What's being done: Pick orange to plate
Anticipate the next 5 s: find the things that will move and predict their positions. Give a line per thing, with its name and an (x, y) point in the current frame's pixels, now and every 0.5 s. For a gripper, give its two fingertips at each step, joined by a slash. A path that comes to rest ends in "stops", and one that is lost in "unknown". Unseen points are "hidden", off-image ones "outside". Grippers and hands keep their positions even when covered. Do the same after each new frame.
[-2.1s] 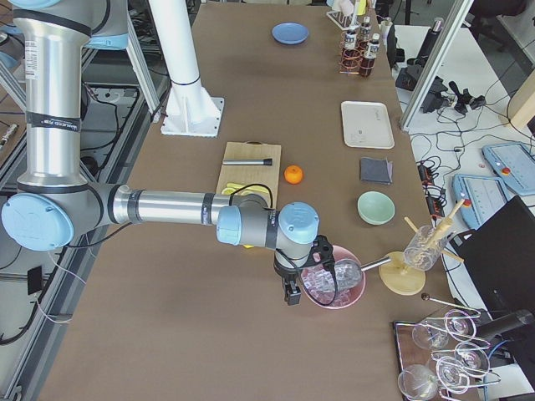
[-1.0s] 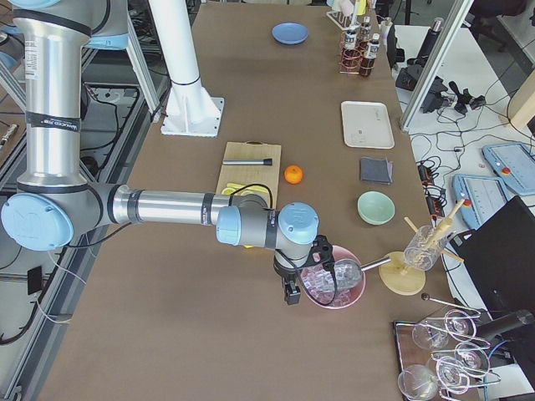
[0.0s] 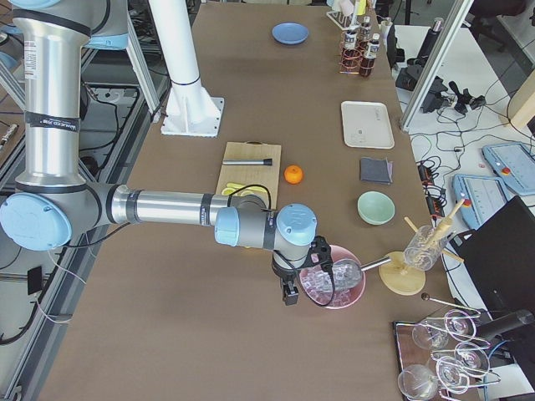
robot's left gripper: outside outside outside outside outside outside outside (297, 4)/(294, 10) (299, 16)/(296, 23) (296, 22)/(294, 26) (294, 25)/(294, 26)
robot's right gripper: (279, 268)/(286, 298) (279, 267)/(286, 297) (277, 265)/(284, 295) (276, 249)/(284, 278) (283, 206)/(287, 232) (286, 176)/(288, 198) (287, 160)/(288, 179) (287, 157)/(289, 175) stops

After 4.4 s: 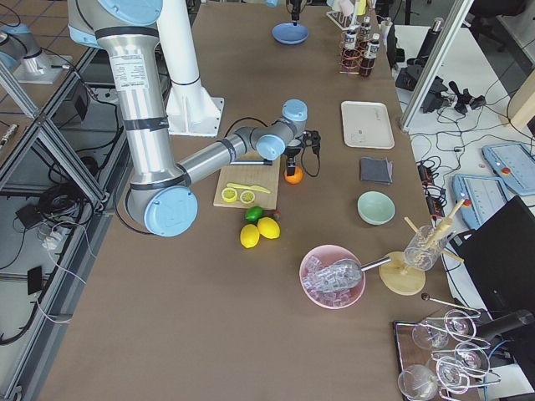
orange: (293, 175) (293, 175) (293, 175) (293, 175) (293, 175) (293, 175) (294, 174) (294, 174) (290, 159) (282, 133) (276, 110)
blue plate: (290, 33) (292, 35) (293, 36) (293, 47) (291, 67) (289, 86) (284, 98) (280, 110) (278, 115) stops
robot's left gripper: (297, 20)/(294, 26) (294, 24)/(294, 26) (296, 26)/(296, 26) (300, 28)/(300, 28) (294, 50)/(294, 50) (286, 77)/(286, 77) (278, 94)/(278, 94) (275, 100)/(275, 100) (276, 97)/(277, 101) (290, 75)/(291, 80) (297, 63)/(297, 68)
robot's right gripper: (287, 157)/(289, 175) (287, 156)/(289, 174) (287, 156)/(289, 174) (287, 156)/(289, 175) (286, 160)/(288, 178) (290, 164)/(292, 181) (291, 165)/(293, 182) (292, 167)/(293, 183) (296, 158)/(297, 172) (287, 118)/(287, 130) (275, 106)/(275, 117)

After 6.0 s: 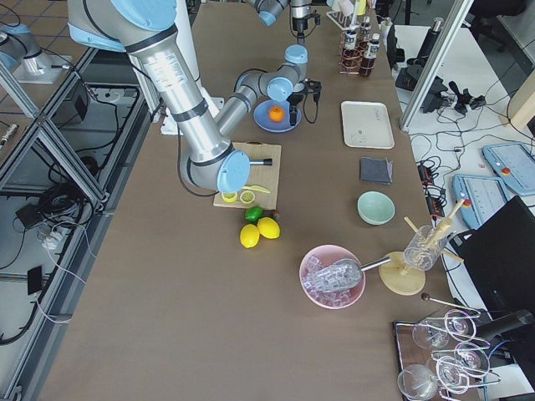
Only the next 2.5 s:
robot's left gripper: (301, 52)/(301, 57) (306, 19)/(305, 25) outside outside stops
robot's right gripper: (294, 110)/(293, 125) (312, 170)/(317, 190) (298, 245)/(306, 271) (293, 263)/(302, 291) stops

